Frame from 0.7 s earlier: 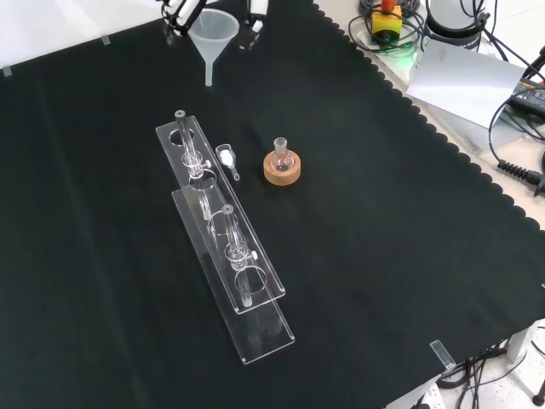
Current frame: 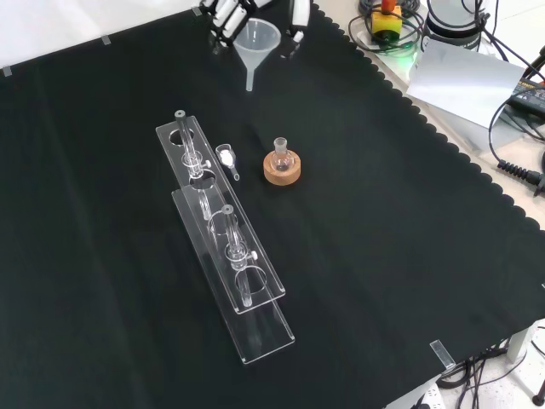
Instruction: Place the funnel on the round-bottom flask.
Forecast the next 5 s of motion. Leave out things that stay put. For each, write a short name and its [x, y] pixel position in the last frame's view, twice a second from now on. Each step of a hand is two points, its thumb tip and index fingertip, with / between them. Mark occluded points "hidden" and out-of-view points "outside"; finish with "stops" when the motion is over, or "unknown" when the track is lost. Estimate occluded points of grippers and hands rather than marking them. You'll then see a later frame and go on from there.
translucent plastic funnel: [255, 46] [263, 59] [270, 71] [278, 84] [281, 89] [283, 95] [284, 99] [284, 103] [283, 109] [282, 113] [281, 113]
white five-fingered robot hand: [285, 54]/[216, 49] [292, 65]/[226, 63] [298, 77]/[235, 77] [305, 89]/[244, 90] [307, 95]/[247, 99] [309, 101]/[250, 106] [310, 105]/[252, 111] [310, 110]/[252, 116] [309, 115]/[251, 122] stops

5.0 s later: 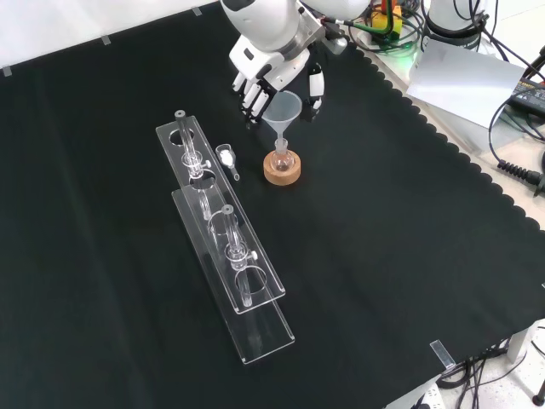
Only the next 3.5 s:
translucent plastic funnel: [281, 113] [281, 115] [282, 116] [282, 118] [281, 119] [280, 122] stops
white five-fingered robot hand: [307, 117]/[250, 125] [307, 118]/[250, 127] [307, 120]/[251, 129] [307, 121]/[251, 130] [307, 121]/[249, 131] [310, 118]/[248, 126] [316, 114]/[248, 118] [304, 87]/[238, 85]

